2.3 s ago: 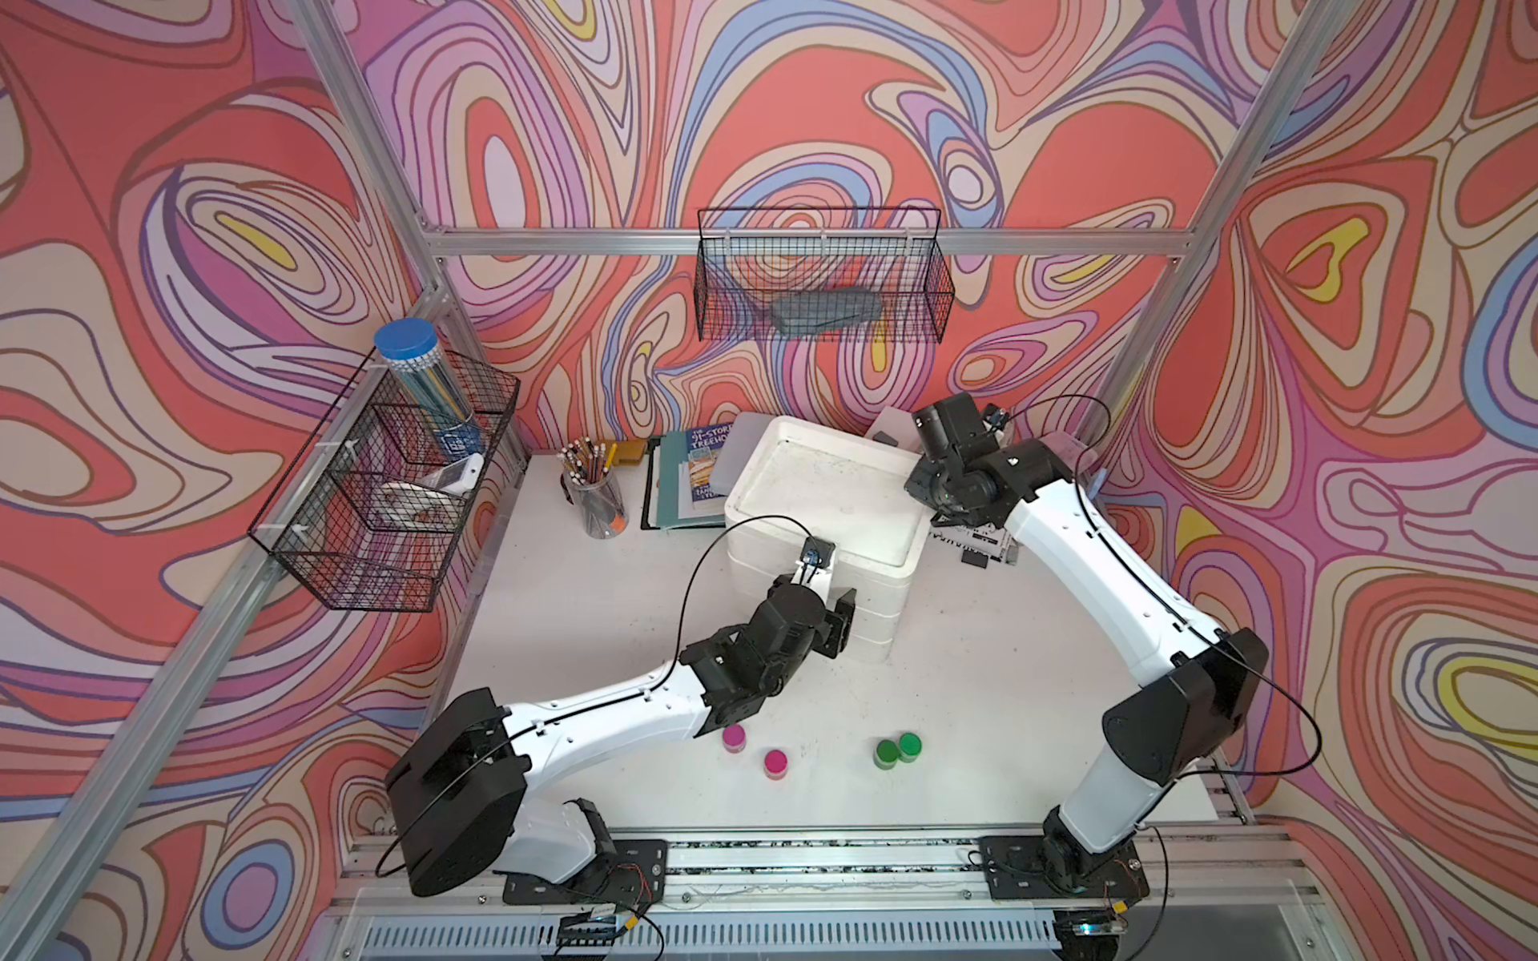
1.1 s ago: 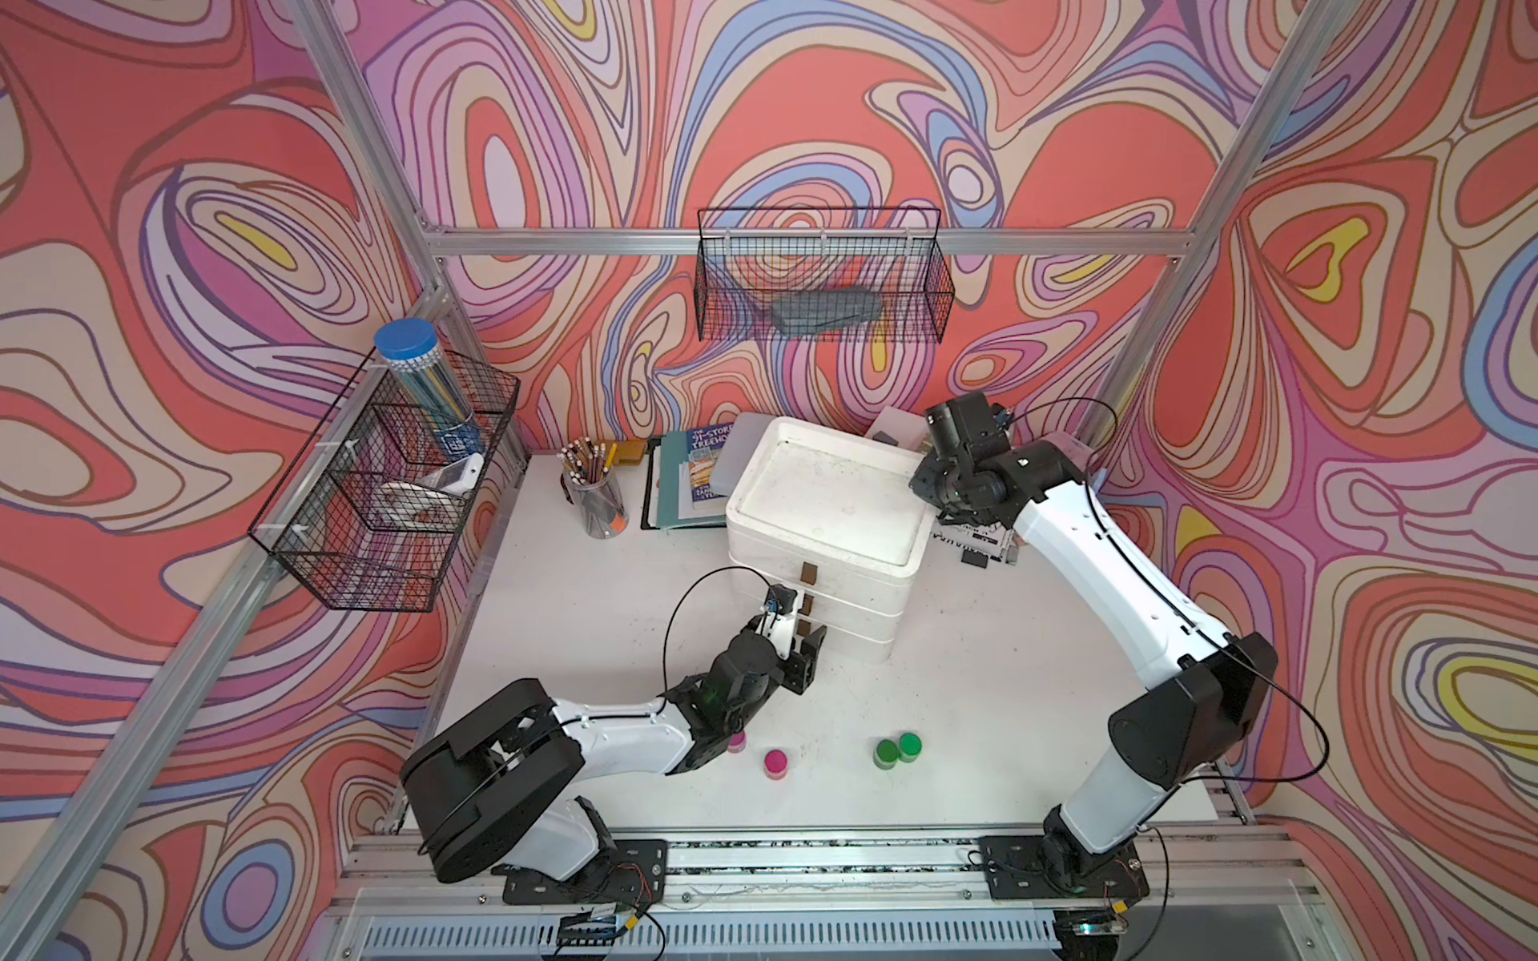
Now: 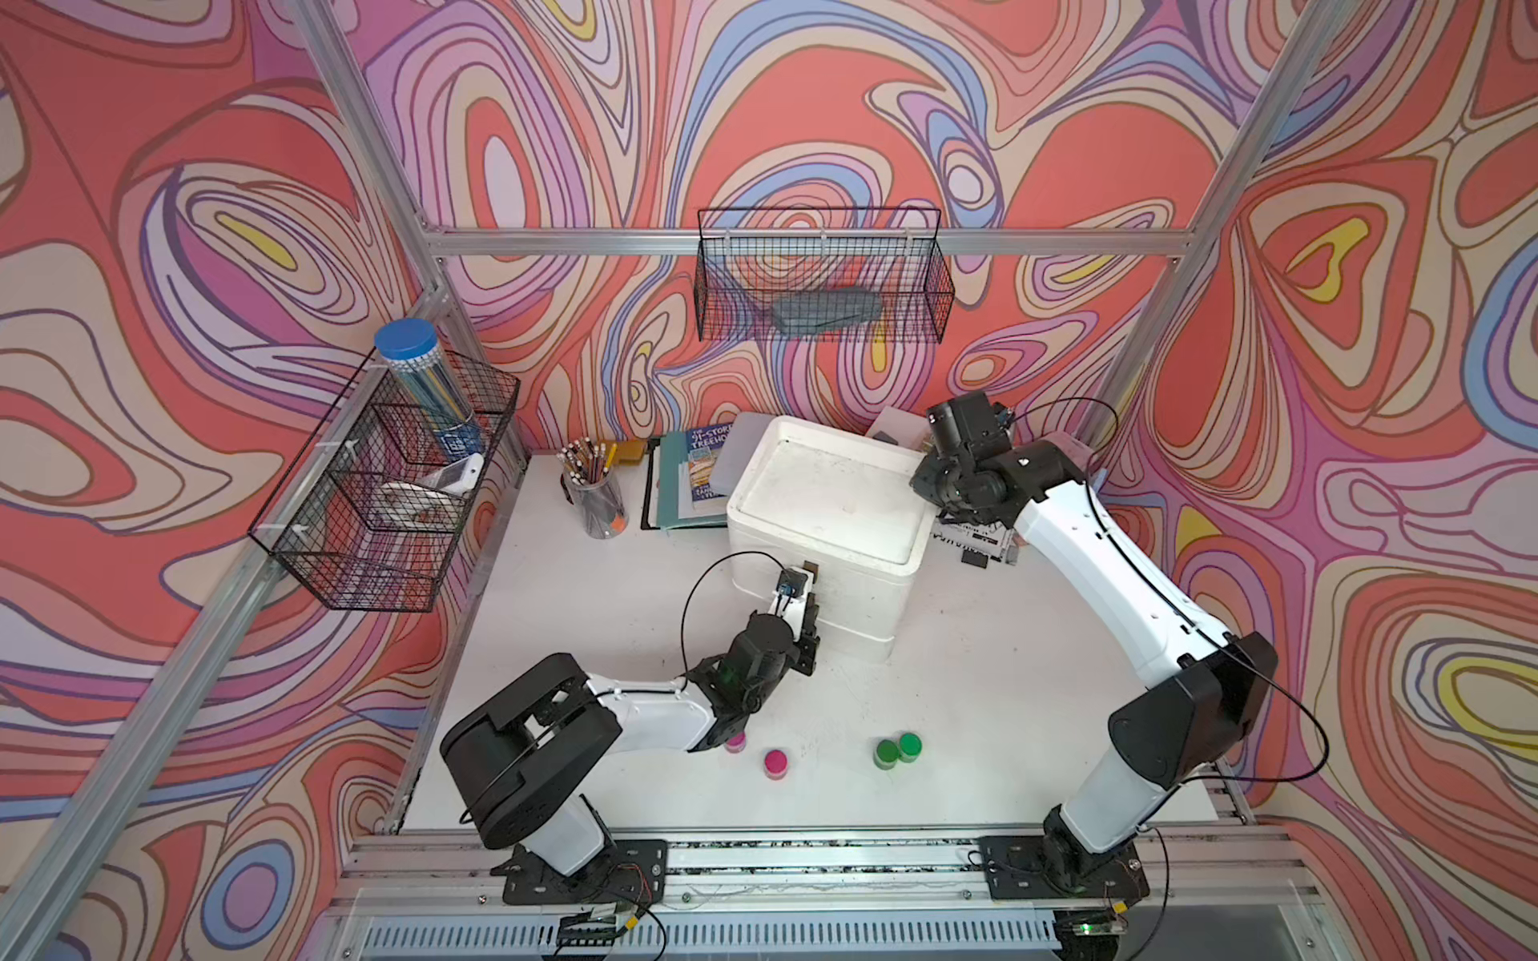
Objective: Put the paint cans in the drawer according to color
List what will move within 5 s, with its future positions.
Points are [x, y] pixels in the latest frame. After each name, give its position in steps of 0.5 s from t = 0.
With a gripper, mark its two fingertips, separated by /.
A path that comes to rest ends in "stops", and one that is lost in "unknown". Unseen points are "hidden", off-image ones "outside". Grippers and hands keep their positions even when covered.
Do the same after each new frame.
robot's left gripper: [808, 604]/[819, 608] [800, 614]/[801, 614] [779, 650]/[779, 650] [767, 672]/[768, 672] [751, 673]/[772, 686] [672, 626]/[735, 635] [588, 644]/[650, 616] [584, 670]/[640, 632] stops
robot's right gripper: [932, 481]/[942, 488] [933, 481]/[943, 488] [933, 480]/[943, 487] [933, 480]/[943, 487] [929, 472]/[950, 486] [870, 450]/[910, 452] [759, 730]/[776, 691] [764, 773]/[778, 731] [772, 781]/[784, 749] [766, 772]/[774, 751] [774, 638]/[787, 618]

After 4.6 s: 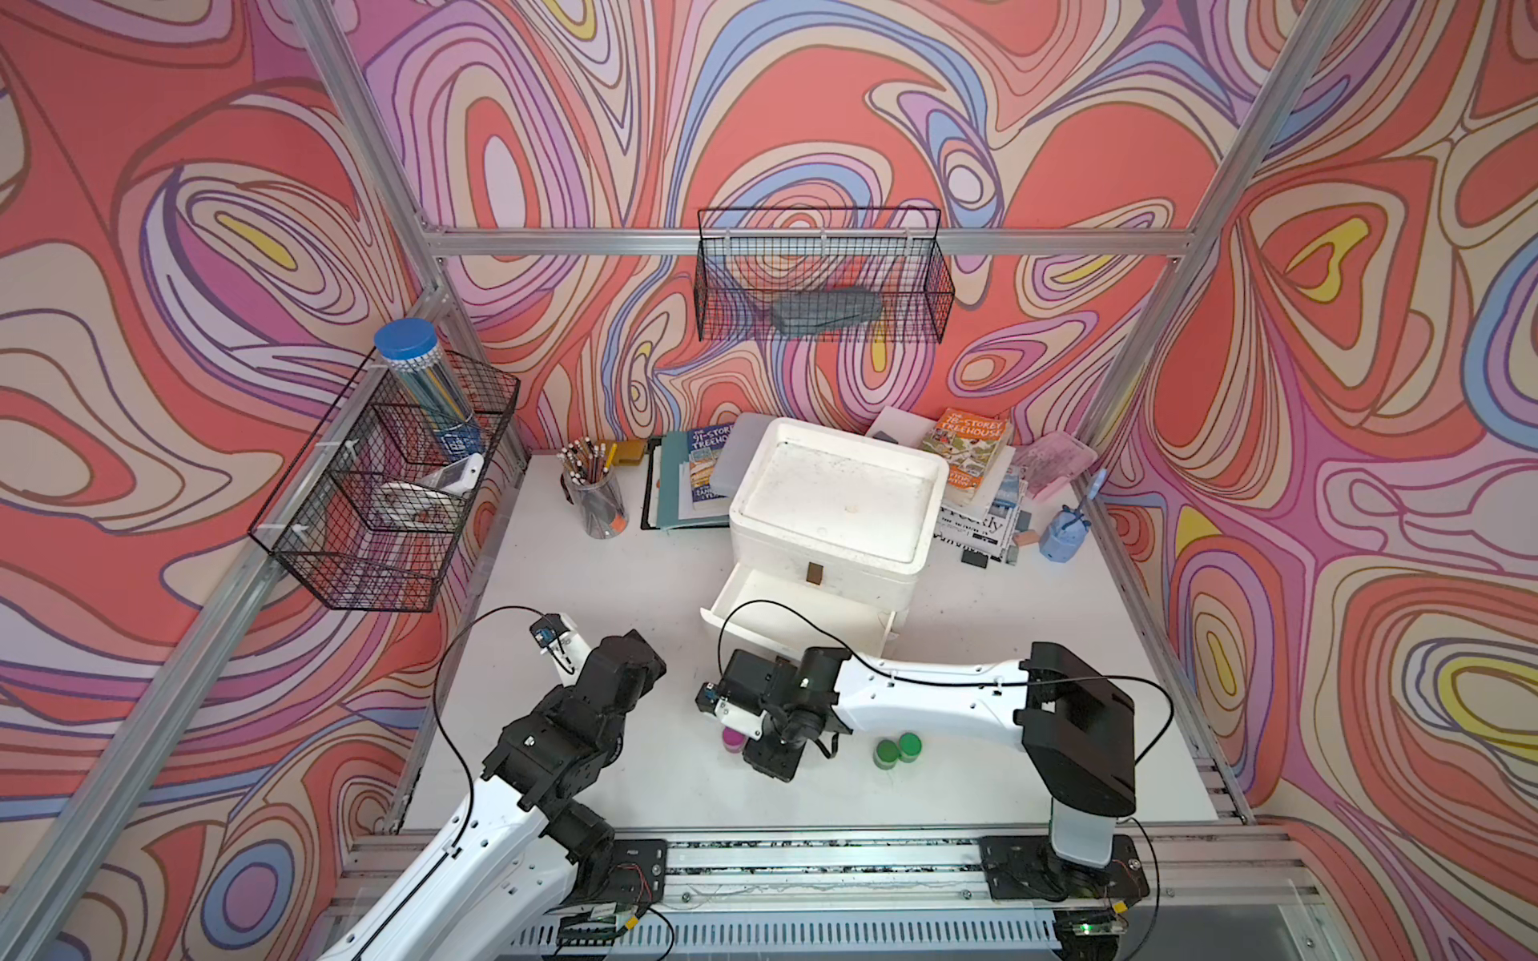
robot's left gripper: [584, 678]/[638, 638] [583, 677]/[639, 639] [581, 675]/[639, 639] [581, 674]/[639, 639] [608, 669]/[668, 652] [679, 705]/[730, 708] [701, 722]/[749, 739] [726, 728]/[748, 738] [725, 723]/[739, 730] [735, 618]/[750, 628] [793, 598]/[803, 611]
robot's right gripper: [759, 767]/[768, 745] [801, 610]/[815, 592] [822, 636]/[833, 617] [817, 655]/[828, 627] [803, 626]/[820, 592] [807, 584]/[834, 556] [828, 563]/[861, 540] [830, 559]/[863, 536] [832, 555]/[865, 532] [831, 555]/[864, 532] [849, 550]/[884, 531]

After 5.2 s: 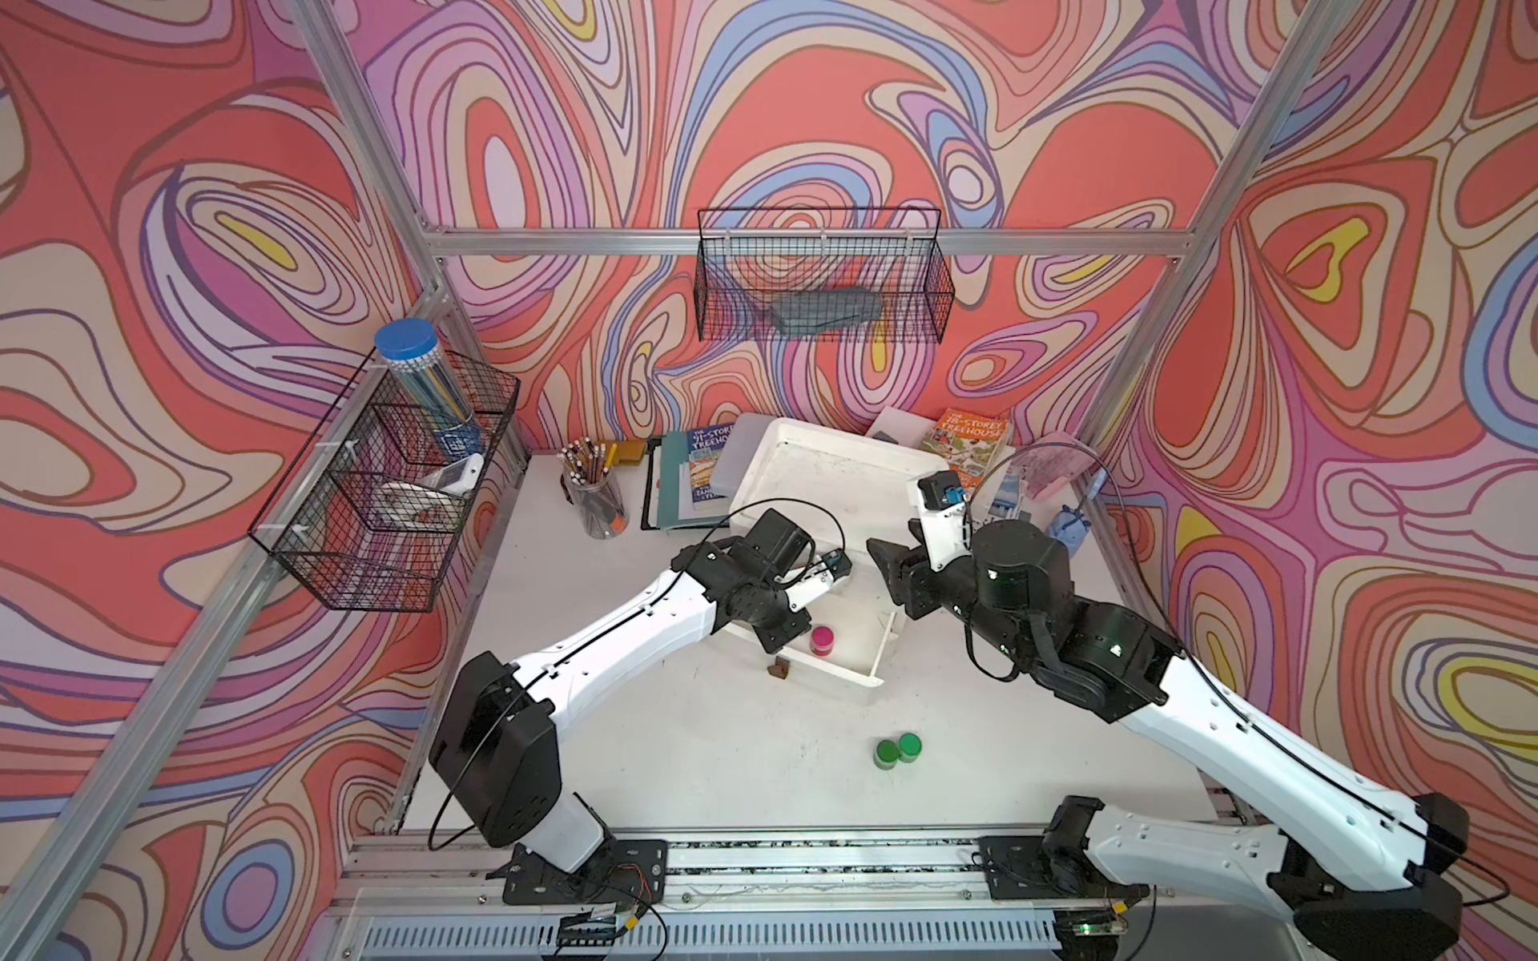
white three-drawer cabinet: [827, 548] [827, 548] [795, 569] [777, 586] [776, 589] [776, 589] [771, 569] [796, 556] [809, 553] [815, 548] [824, 545]
pink paint can: [822, 639] [822, 639] [788, 661] [763, 690] [759, 697] [759, 697] [726, 680] [730, 662] [748, 655] [763, 644] hidden
pink paint can: hidden hidden hidden [723, 682] [723, 682] [723, 682] hidden [714, 625] [720, 623] [736, 613] hidden
robot's left gripper: [795, 614]/[803, 628] [791, 615]/[800, 634] [764, 619]/[778, 644] [737, 606]/[757, 625] [697, 645]/[718, 664] [718, 683]/[731, 697] [707, 658]/[722, 671] [670, 640]/[689, 645] [689, 649]/[698, 647] [724, 654]/[733, 652] [755, 590]/[764, 588]
robot's right gripper: [871, 544]/[908, 526] [911, 546]/[951, 533] [903, 553]/[947, 540] [898, 514]/[948, 512] [868, 489]/[920, 487] [826, 503]/[860, 480] [842, 504]/[850, 497] [893, 511]/[902, 505] stops

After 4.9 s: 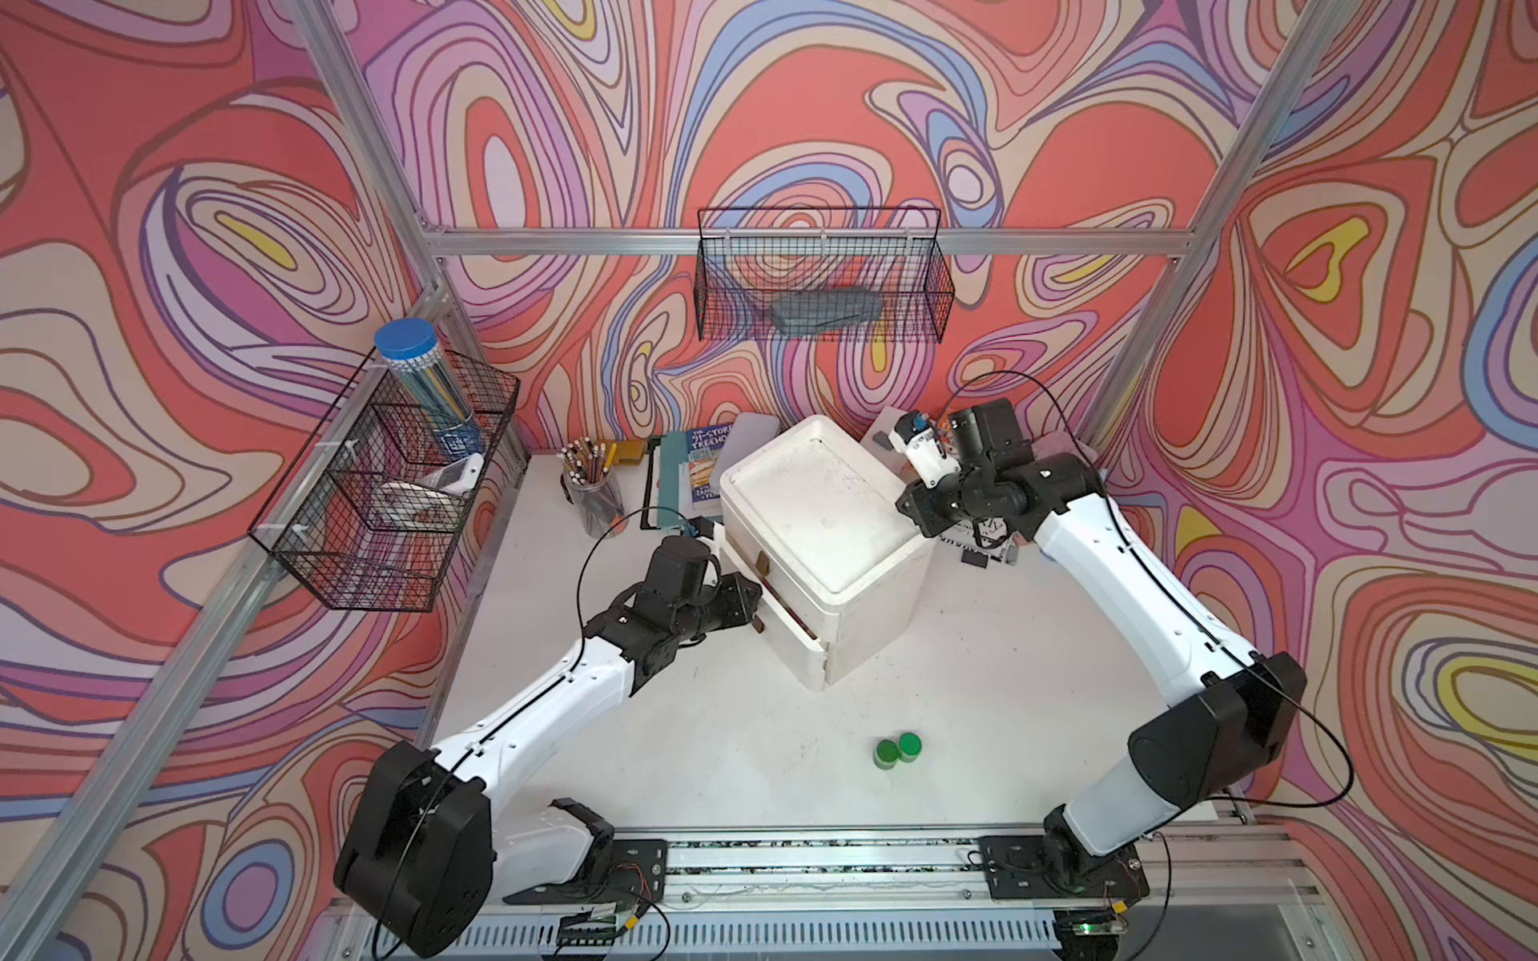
white three-drawer cabinet: [824, 545] [824, 545] [823, 545] [822, 545] [822, 544] [822, 543] [812, 545] [793, 550] stops
robot's left gripper: [753, 593]/[762, 591] [770, 590]/[776, 589] [730, 614]/[734, 614] [768, 606]/[774, 605] [740, 626]/[759, 626] [743, 648]/[766, 651] [730, 641]/[755, 648] [722, 647]/[750, 656] [736, 643]/[761, 654] [753, 644]/[756, 645] [733, 666]/[734, 666]
robot's right gripper: [897, 507]/[906, 502] [897, 506]/[906, 500] [892, 506]/[901, 501] [892, 506]/[901, 500] [890, 499]/[898, 493] [889, 499]/[897, 493] [877, 496]/[884, 490] [829, 494]/[853, 463] [875, 489]/[912, 466] [902, 496]/[942, 477] [900, 496]/[938, 478]

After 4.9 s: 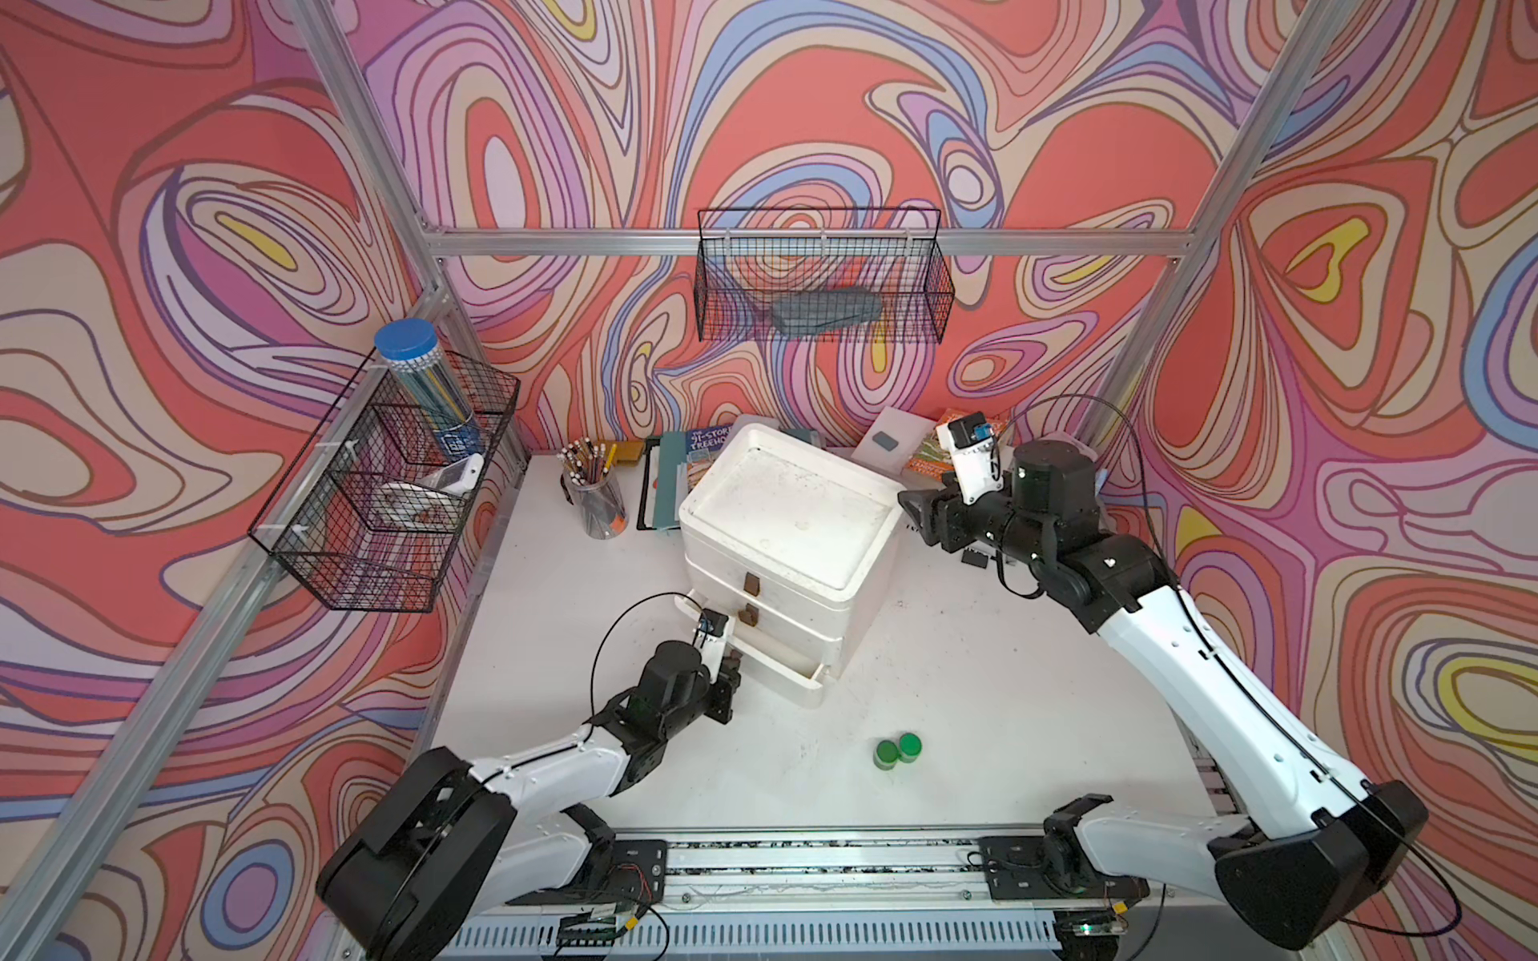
robot's left gripper: [738, 662]/[739, 662] [708, 682]/[709, 682] [708, 685]/[709, 685] [709, 685]/[709, 685] [713, 686]/[714, 686] [734, 685]/[734, 686] [724, 697]/[725, 697] [719, 703]/[721, 703] [682, 685]/[712, 691] [648, 643]/[694, 639] [643, 622]/[695, 607]
robot's right gripper: [901, 496]/[939, 478] [889, 496]/[923, 479] [739, 594]/[759, 566] [739, 679]/[753, 663] [749, 641]/[766, 630] [751, 620]/[767, 610] [749, 621]/[765, 611] [744, 626]/[765, 612] [742, 634]/[772, 611] [798, 695]/[828, 670] [895, 738]/[944, 726]

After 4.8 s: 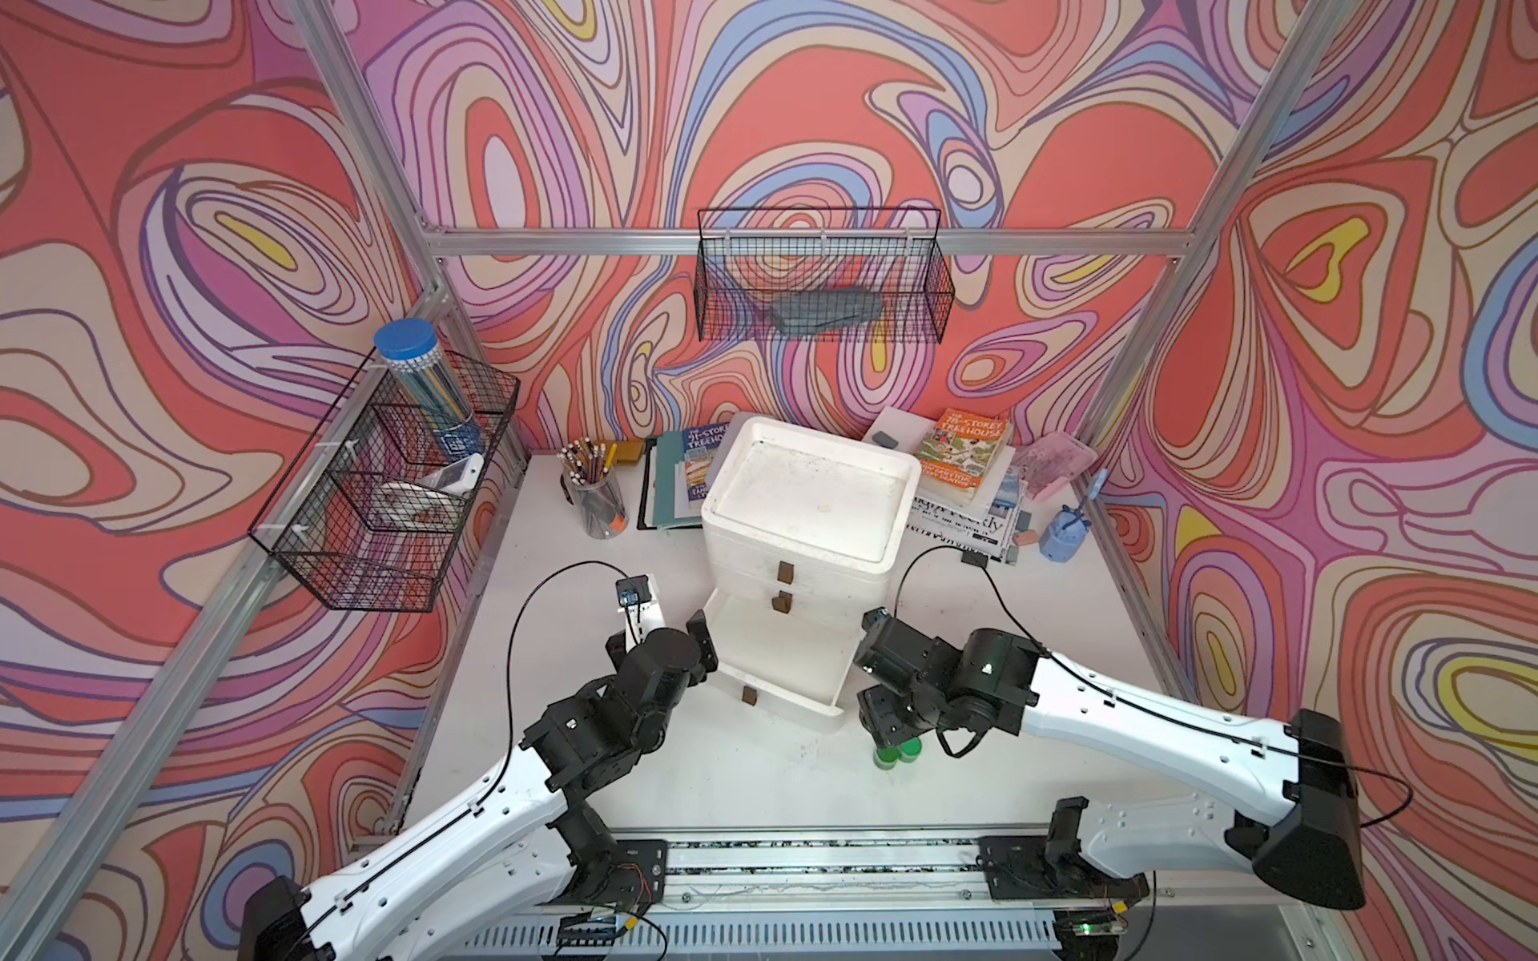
robot's left gripper: [649, 623]/[702, 613] [642, 633]/[692, 615] [645, 639]/[695, 621] [647, 641]/[698, 623] [651, 644]/[702, 627] [620, 645]/[670, 620] [574, 673]/[622, 639] [566, 685]/[611, 649] [567, 684]/[613, 650] [571, 663]/[621, 636] [672, 592]/[716, 596]
robot's right gripper: [866, 719]/[905, 703] [905, 739]/[950, 738] [895, 721]/[932, 730] [900, 738]/[930, 747] [907, 746]/[928, 753] [904, 698]/[927, 698] [823, 647]/[839, 633] [792, 654]/[800, 635] [785, 667]/[792, 649] [770, 660]/[781, 632] [789, 600]/[819, 585]

